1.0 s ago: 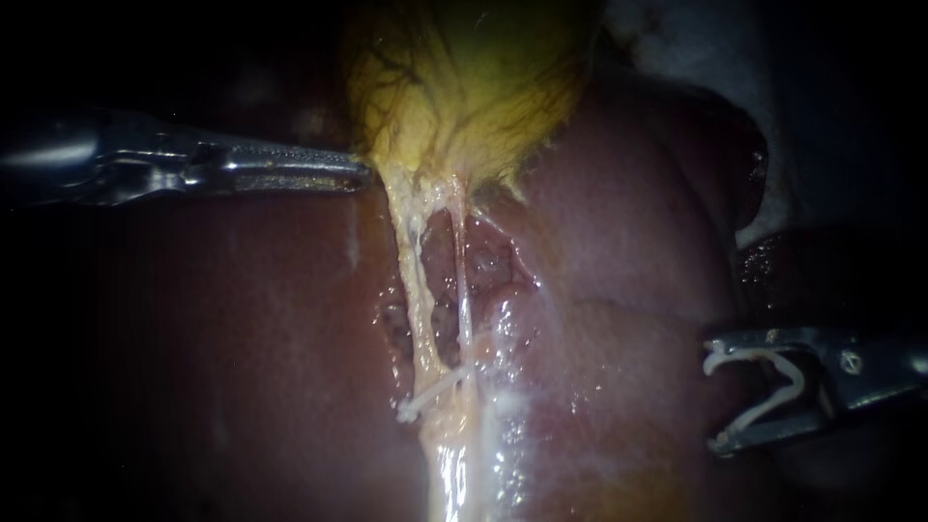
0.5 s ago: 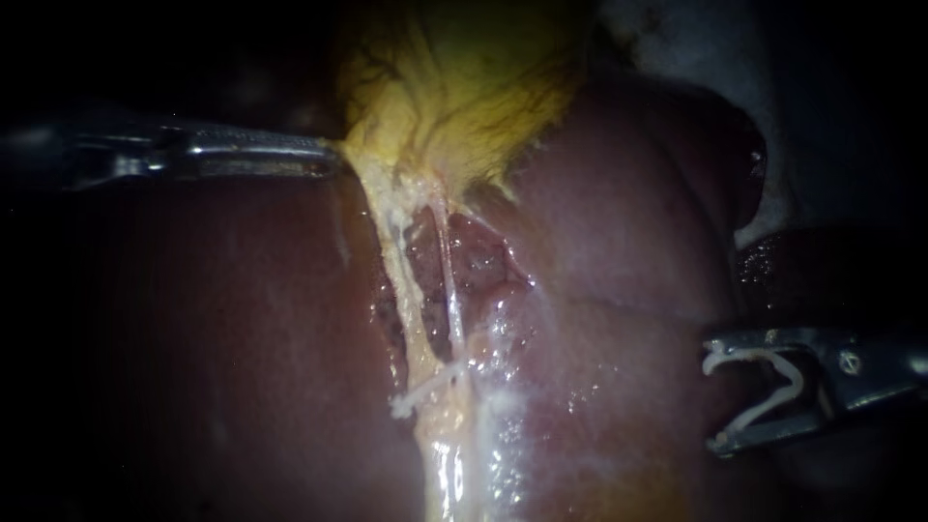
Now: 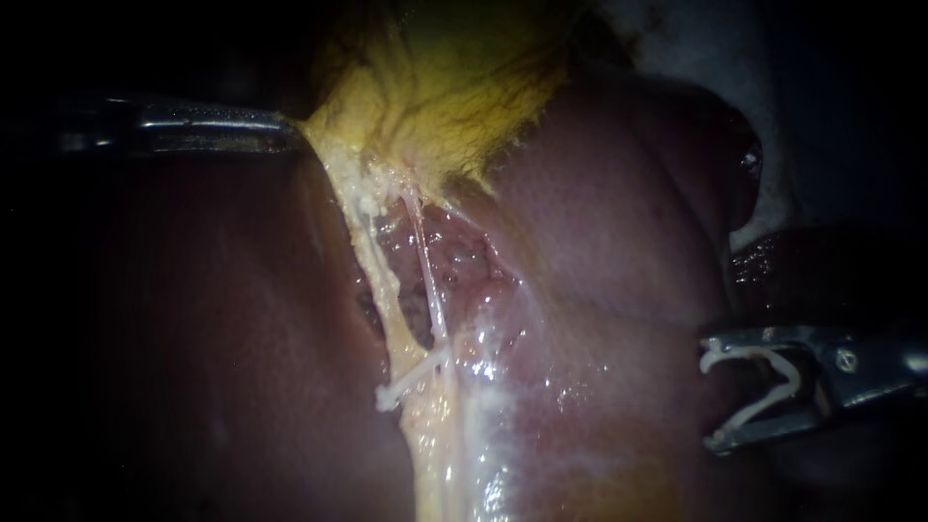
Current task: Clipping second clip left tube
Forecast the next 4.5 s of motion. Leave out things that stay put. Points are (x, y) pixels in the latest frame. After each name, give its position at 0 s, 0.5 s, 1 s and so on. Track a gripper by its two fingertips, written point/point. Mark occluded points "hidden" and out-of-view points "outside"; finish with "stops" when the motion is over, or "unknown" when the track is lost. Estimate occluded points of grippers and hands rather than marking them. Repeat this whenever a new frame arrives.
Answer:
white polymer clip: (751, 386) (699, 380) (629, 382) (557, 360) (507, 342) (474, 333) (447, 331) (420, 337) (395, 359) (390, 376)
right gripper: (702, 342)/(710, 449) (647, 335)/(660, 442) (574, 346)/(597, 446) (507, 330)/(526, 421) (461, 316)/(477, 402) (430, 309)/(443, 391) (404, 309)/(416, 386) (377, 316)/(390, 387) (348, 344)/(368, 410) (342, 362)/(373, 431)

